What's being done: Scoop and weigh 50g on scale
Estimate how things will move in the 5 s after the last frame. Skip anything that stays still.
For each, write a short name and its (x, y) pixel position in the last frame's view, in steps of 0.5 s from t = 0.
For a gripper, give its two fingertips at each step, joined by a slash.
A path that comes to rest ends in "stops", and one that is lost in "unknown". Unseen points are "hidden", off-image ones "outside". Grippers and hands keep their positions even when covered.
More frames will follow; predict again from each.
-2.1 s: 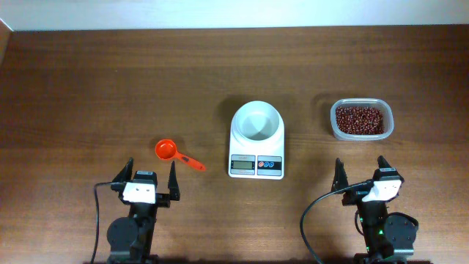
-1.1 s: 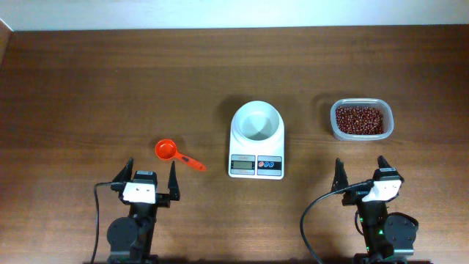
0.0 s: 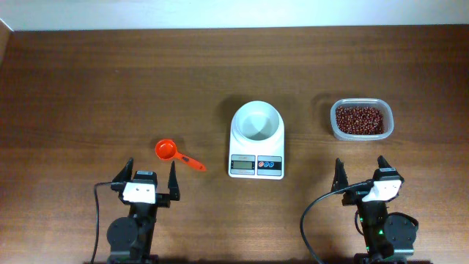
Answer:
robot's left gripper: (133, 159)/(173, 162) (133, 159)/(173, 162) (127, 152)/(169, 155) (157, 132)/(193, 140) (134, 163)/(164, 140) (146, 166)/(165, 146) (154, 164)/(165, 152) (157, 158)/(164, 151) (156, 155)/(156, 155) (152, 166)/(152, 166) (157, 170)/(157, 170)

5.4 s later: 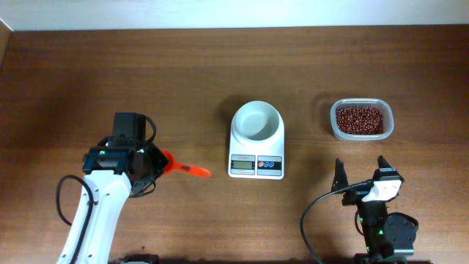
orange measuring scoop: (177, 165) (179, 165) (182, 166) (183, 170) (192, 171) (215, 172) (239, 182) (241, 183) stops
robot's left gripper: (157, 171)/(157, 171) (157, 169)/(157, 169) (163, 169)/(163, 169) (165, 181)/(165, 180) (172, 181)/(172, 181) (196, 177)/(196, 177) (217, 185)/(217, 185) (221, 186)/(221, 186) (223, 187)/(223, 187) (223, 187)/(223, 187) (222, 183)/(222, 183)
robot's right gripper: (339, 160)/(378, 157) (339, 160)/(378, 157) (338, 160)/(377, 157) (296, 203)/(305, 185) (301, 184)/(310, 173) (253, 194)/(263, 189) (247, 188)/(254, 189) (246, 187)/(249, 187) stops

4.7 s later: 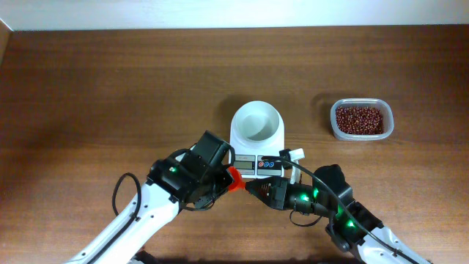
orange measuring scoop: (244, 183) (242, 181) (242, 181) (242, 181) (242, 182) (242, 183) (271, 183) (297, 175) (320, 165) (339, 153) (339, 153)
robot's left gripper: (223, 186)/(223, 186) (221, 183)/(221, 183) (222, 183)/(222, 183) (221, 183)/(221, 183) (221, 183)/(221, 183) (218, 185)/(225, 180) (209, 191)/(230, 175) (215, 186)/(223, 180) (248, 173)/(248, 173) (259, 162)/(259, 162) (262, 163)/(262, 163)
robot's right gripper: (247, 186)/(249, 186) (246, 188)/(248, 189) (245, 186)/(247, 186) (246, 184)/(248, 184) (246, 184)/(247, 184) (246, 187)/(246, 187) (272, 187)/(272, 187) (310, 179)/(310, 179) (320, 175)/(321, 175) (341, 162)/(341, 162) (341, 161)/(341, 161)

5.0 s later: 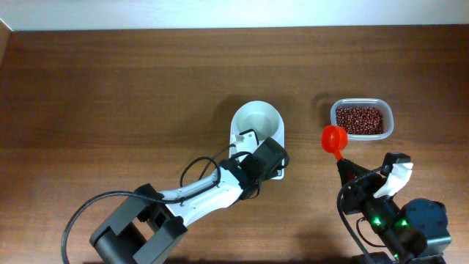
orange measuring scoop: (339, 153) (339, 153) (339, 153) (339, 153) (339, 153) (343, 147) (338, 149) (328, 155) (322, 162) stops
robot's left gripper: (262, 163)/(262, 163) (262, 164)/(262, 164) (262, 164)/(262, 164) (262, 163)/(262, 163) (255, 169)/(255, 169) (207, 164)/(245, 172) (203, 153)/(231, 178) (193, 145)/(217, 176) (192, 146)/(217, 177) stops
robot's right gripper: (341, 161)/(341, 161) (341, 161)/(341, 161) (341, 161)/(341, 161) (341, 161)/(341, 161) (341, 161)/(341, 161) (348, 156)/(349, 156) (339, 153)/(339, 153) (331, 162)/(331, 162) (325, 168)/(325, 168) stops

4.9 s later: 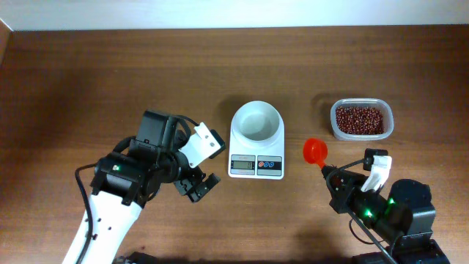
orange measuring scoop: (322, 163) (322, 166) (322, 167) (325, 158) (328, 153) (333, 155) (339, 156) hidden hidden hidden (371, 122)
robot's right gripper: (325, 168)/(325, 168) (325, 170)/(325, 170) (325, 172)/(325, 172) (324, 174)/(325, 174) (332, 158)/(332, 158) (331, 167)/(331, 167) (353, 155)/(353, 155) (365, 111)/(366, 111) (375, 122)/(375, 122) (374, 123)/(374, 123) (369, 125)/(369, 125)

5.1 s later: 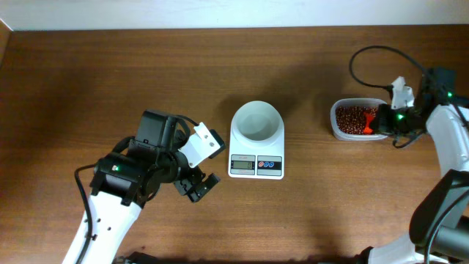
orange measuring scoop: (371, 122) (376, 121) (381, 119) (386, 117) (351, 109) (301, 110) (284, 109) (281, 112) (278, 113) stops
robot's right gripper: (372, 125)/(372, 125) (383, 123)/(383, 123) (392, 123)/(393, 123) (391, 119)/(391, 119) (354, 110)/(354, 110) (303, 107)/(304, 107) (288, 109)/(288, 109) (281, 112)/(281, 112) stops

